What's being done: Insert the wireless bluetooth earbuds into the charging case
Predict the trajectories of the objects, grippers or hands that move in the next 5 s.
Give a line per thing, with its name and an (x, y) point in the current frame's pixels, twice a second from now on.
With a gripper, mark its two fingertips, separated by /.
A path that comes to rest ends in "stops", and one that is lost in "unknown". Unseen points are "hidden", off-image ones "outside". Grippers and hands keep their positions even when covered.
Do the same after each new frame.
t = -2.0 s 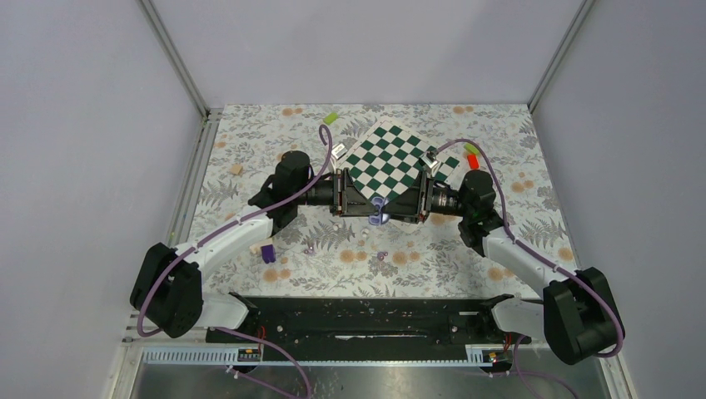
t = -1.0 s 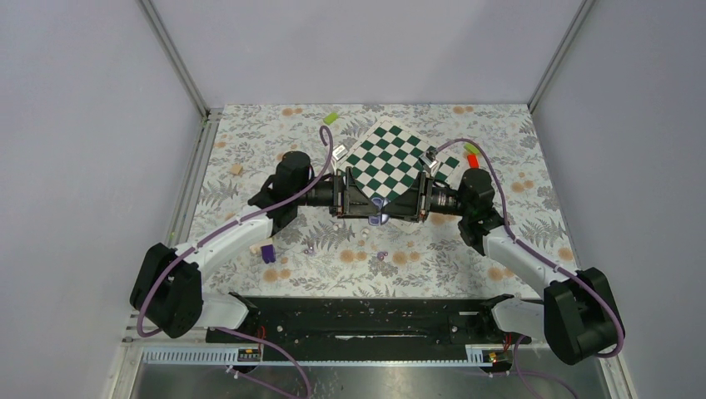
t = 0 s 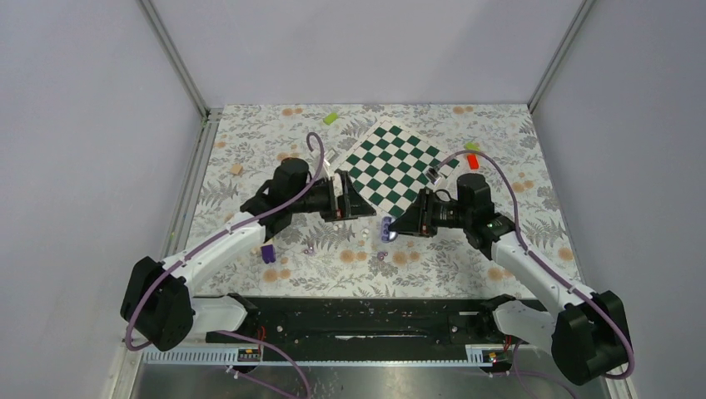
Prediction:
lavender earbud charging case: (388, 229) (403, 251) (412, 253) (420, 255) stops
robot's left gripper: (358, 216)/(376, 212) (366, 245)/(389, 245) (364, 247)/(379, 248) (376, 250)/(387, 252) (379, 251)/(387, 253) (378, 252)/(385, 253) (379, 254)/(382, 255) (377, 233)/(379, 234) (370, 250)/(382, 253) (377, 252)/(386, 254) (378, 256)/(384, 257)
robot's right gripper: (389, 228)/(392, 229) (403, 249)/(406, 251) (410, 253)/(414, 255) (419, 253)/(424, 255) stops

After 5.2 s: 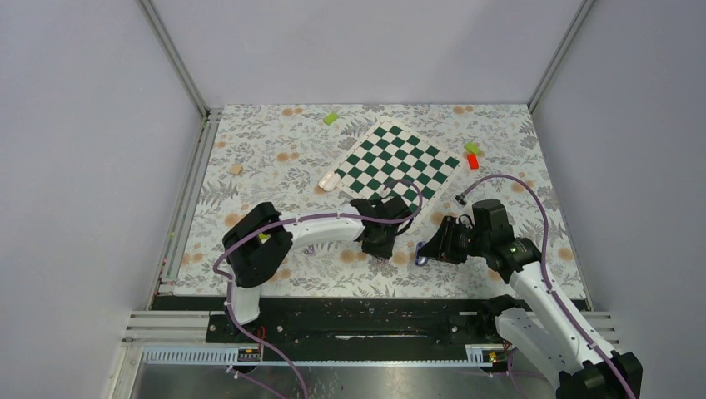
lavender earbud charging case: (420, 254) (420, 254) (419, 253) (408, 250) (400, 245) (399, 243) (405, 246) (414, 254) (418, 258) stops
small purple earbud: (384, 260) hidden hidden (373, 213) (375, 217) (382, 218) (381, 227) (366, 253) (357, 269) (359, 270) (366, 269)
robot's left gripper: (378, 255)/(385, 257) (376, 258)/(381, 260) (377, 239)/(380, 240) (358, 206)/(361, 207) (372, 214)/(374, 216) (377, 214)/(378, 217) (371, 231)/(374, 233) (362, 251)/(367, 255) (361, 240)/(373, 249) (344, 257)/(356, 260) (349, 268)/(360, 269)
robot's right gripper: (420, 252)/(425, 254) (420, 252)/(425, 254) (418, 253)/(423, 255) (409, 252)/(411, 252) (403, 245)/(405, 245) (399, 235)/(400, 237) (412, 252)/(416, 254) (417, 256)/(422, 258) stops

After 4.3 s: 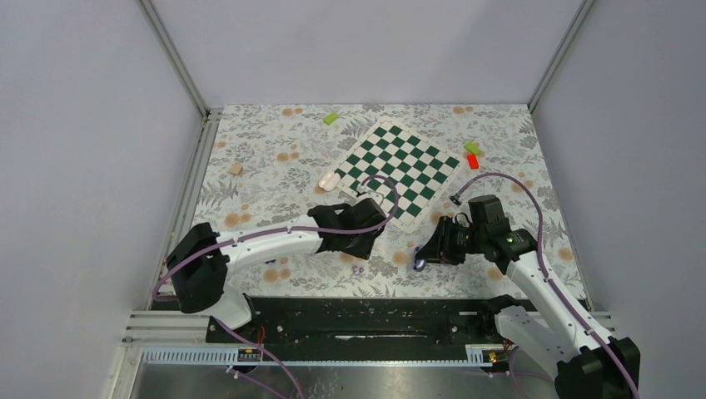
small purple earbud: (357, 270) (364, 269) (371, 268) (375, 268) (376, 267) (376, 267) (377, 266) (379, 266) (379, 265) (380, 264) (381, 258)
robot's left gripper: (356, 247)/(367, 251) (348, 264)/(359, 265) (359, 269)/(369, 271) (369, 256)/(382, 259) (367, 273)/(379, 277) (382, 263)/(390, 267) (380, 250)/(387, 251) (365, 268)/(373, 267) (369, 272)/(375, 270) (376, 266)/(382, 265) (375, 258)/(382, 257)

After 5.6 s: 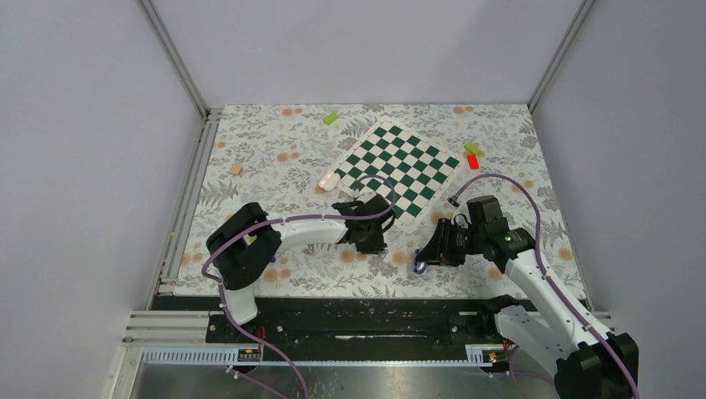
robot's left gripper: (378, 251)/(381, 251) (387, 246)/(390, 247) (372, 242)/(384, 254) (370, 241)/(382, 243) (383, 261)/(387, 261) (399, 254)/(400, 254) (392, 241)/(393, 241) (393, 249)/(394, 249) (384, 257)/(386, 257) (375, 246)/(382, 247) (369, 256)/(378, 256)

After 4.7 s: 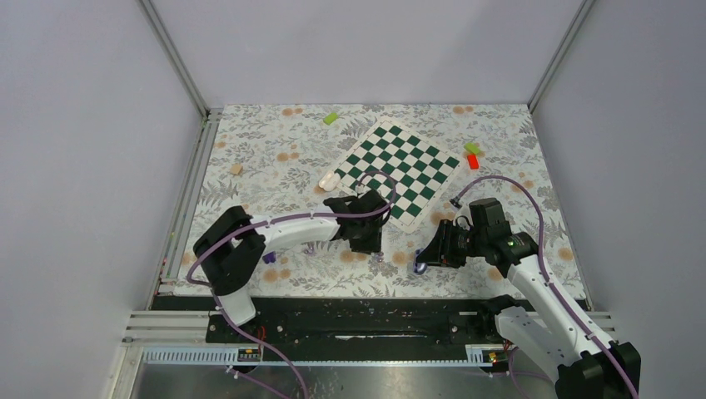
lavender earbud charging case: (419, 261) (419, 261) (419, 261) (416, 257) (413, 254) (410, 254) (409, 255) (401, 256) stops
robot's left gripper: (371, 251)/(379, 252) (370, 256)/(378, 256) (373, 254)/(380, 254) (375, 253)/(379, 253) (380, 252)/(381, 252) (381, 252)/(385, 252) (377, 250)/(385, 250) (380, 252)/(391, 251) (383, 250)/(394, 248) (388, 252)/(394, 250) (391, 251)/(396, 250)
robot's right gripper: (418, 259)/(423, 261) (418, 260)/(423, 262) (418, 260)/(423, 262) (418, 260)/(423, 262) (412, 250)/(417, 252) (409, 247)/(414, 250) (409, 250)/(413, 253) (401, 251)/(405, 253) stops

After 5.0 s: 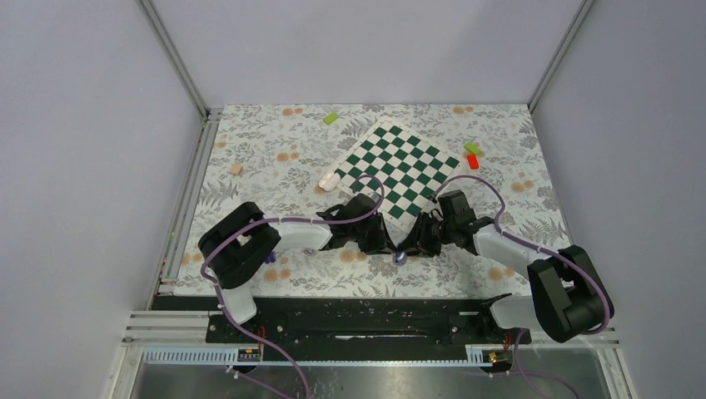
small purple earbud: (394, 252) (395, 251) (390, 241) (388, 236) (390, 241) stops
robot's left gripper: (391, 251)/(396, 250) (393, 251)/(394, 251) (383, 242)/(384, 242) (386, 233)/(387, 232) (386, 243)/(387, 243) (388, 247)/(388, 246) (390, 244)/(391, 244) (391, 244)/(392, 243) (389, 242)/(389, 241) stops

